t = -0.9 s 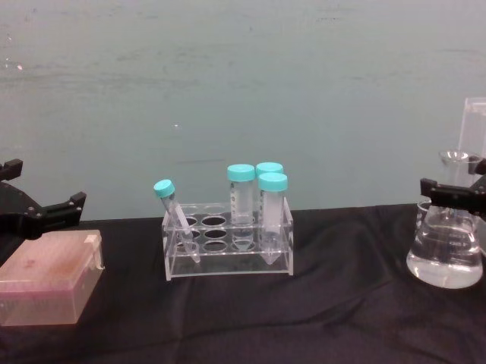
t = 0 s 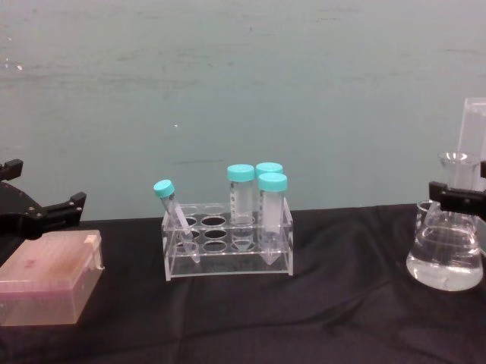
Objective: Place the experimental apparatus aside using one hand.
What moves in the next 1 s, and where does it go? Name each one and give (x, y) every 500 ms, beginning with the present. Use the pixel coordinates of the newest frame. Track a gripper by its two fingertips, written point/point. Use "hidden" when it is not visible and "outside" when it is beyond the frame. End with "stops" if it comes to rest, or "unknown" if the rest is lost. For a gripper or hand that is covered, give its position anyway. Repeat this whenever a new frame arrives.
robot's right gripper: (435, 190)/(484, 168) (440, 187)/outside (406, 196)/(451, 167)

